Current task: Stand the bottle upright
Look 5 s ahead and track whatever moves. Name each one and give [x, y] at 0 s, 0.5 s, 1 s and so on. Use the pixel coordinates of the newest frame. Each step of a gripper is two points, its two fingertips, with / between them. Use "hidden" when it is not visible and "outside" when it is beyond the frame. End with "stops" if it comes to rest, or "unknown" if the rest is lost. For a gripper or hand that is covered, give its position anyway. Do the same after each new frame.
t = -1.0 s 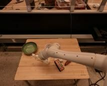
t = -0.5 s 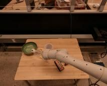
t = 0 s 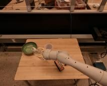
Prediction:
clear plastic bottle with white cap: [40, 54] [39, 57] [38, 61] [39, 63] [40, 64] [42, 64] [44, 65] [45, 65] [44, 65] [42, 65] [42, 64]
robot's right gripper: [37, 53]/[37, 54] [37, 56]/[37, 57] [36, 59]/[36, 61] [38, 57]/[36, 66] [41, 56]/[38, 68] [43, 56]/[39, 68] [44, 57]/[41, 69] [44, 57]/[41, 69] [44, 57]/[41, 69] [43, 57]/[40, 68] [41, 58]/[39, 66]

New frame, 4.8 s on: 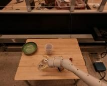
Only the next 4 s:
clear plastic bottle with white cap: [42, 64] [42, 64] [41, 64] [40, 64] [40, 64] [40, 64] [40, 65] [40, 65] [41, 65]
robot's right gripper: [42, 57]/[40, 68] [42, 61]/[41, 65] [40, 62]/[40, 63] [38, 62]/[38, 63] [39, 62]/[38, 64] [39, 59]/[37, 68] [39, 58]/[37, 70] [38, 58]/[36, 71] [40, 58]/[39, 71]

